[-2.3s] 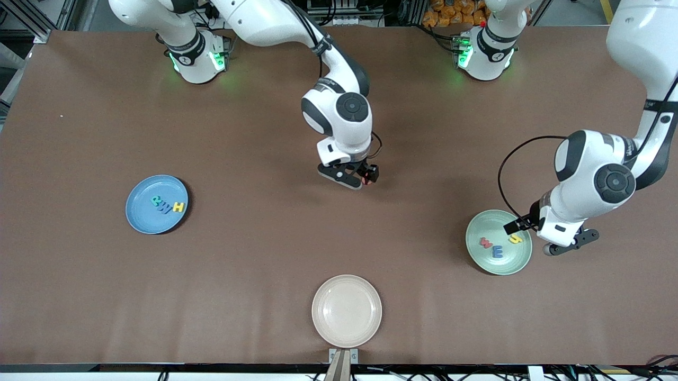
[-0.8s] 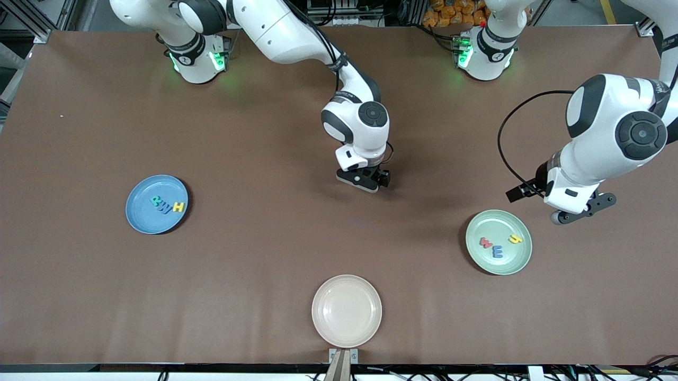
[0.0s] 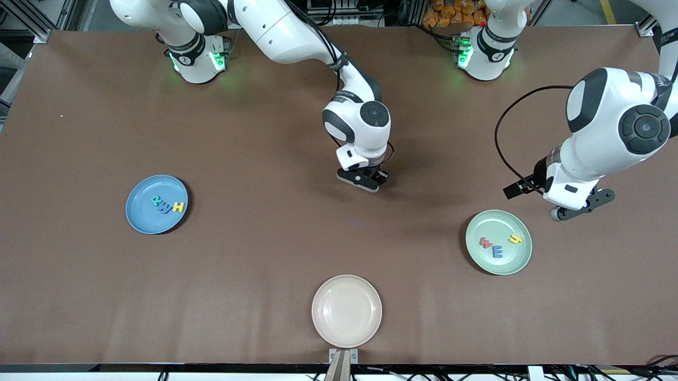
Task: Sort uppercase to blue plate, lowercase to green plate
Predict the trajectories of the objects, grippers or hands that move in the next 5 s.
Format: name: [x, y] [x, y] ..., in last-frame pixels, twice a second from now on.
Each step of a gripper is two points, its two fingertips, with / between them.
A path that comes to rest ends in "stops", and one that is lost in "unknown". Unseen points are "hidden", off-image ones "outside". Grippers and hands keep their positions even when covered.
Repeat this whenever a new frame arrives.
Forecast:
robot's left gripper: [509, 195]/[539, 182] [504, 194]/[535, 181] [487, 191]/[517, 178] [444, 178]/[472, 163] [392, 164]/[415, 146] [360, 150]/[374, 126] [350, 151]/[357, 127] [347, 150]/[352, 128] [344, 145]/[349, 123] stops
robot's right gripper: [359, 182]/[370, 186] [357, 184]/[366, 188] [335, 190]/[343, 195] [283, 195]/[292, 200] [202, 205]/[212, 209] [163, 209]/[174, 210] [152, 209]/[162, 209] [144, 206]/[167, 205] [118, 205]/[151, 204] [86, 188]/[121, 189] [72, 172]/[108, 175]

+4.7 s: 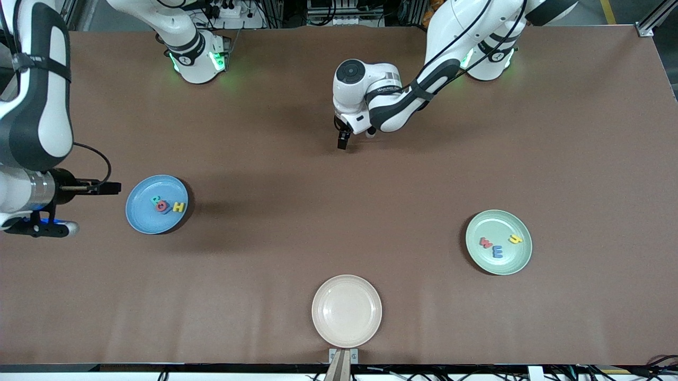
robot's left gripper: [343, 146]/[348, 124] [341, 146]/[346, 126] [340, 141]/[342, 134] [349, 159]/[351, 153] [382, 203]/[385, 196] [439, 231]/[444, 224] [484, 238]/[490, 232] [504, 237]/[518, 231] [512, 231]/[544, 222] [537, 200]/[576, 192] [559, 164]/[603, 158]
robot's right gripper: [84, 184]/[119, 187] [66, 165]/[103, 168] [58, 162]/[95, 164] [50, 156]/[88, 158] [40, 147]/[81, 150] [39, 148]/[81, 150] [38, 148]/[80, 150] [41, 143]/[82, 145] stops

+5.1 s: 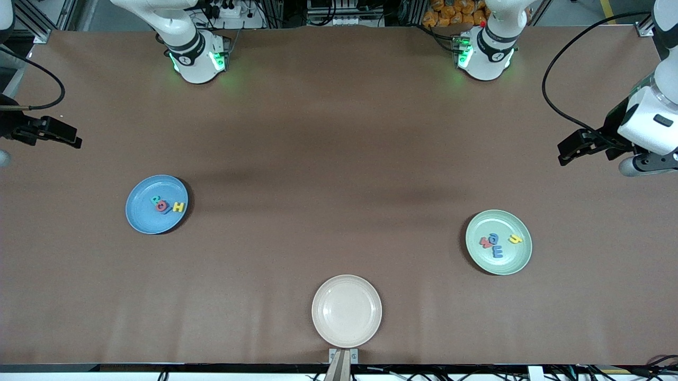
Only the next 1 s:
robot's left gripper: [562, 163]/[605, 157] [566, 156]/[611, 150] [562, 148]/[607, 145]

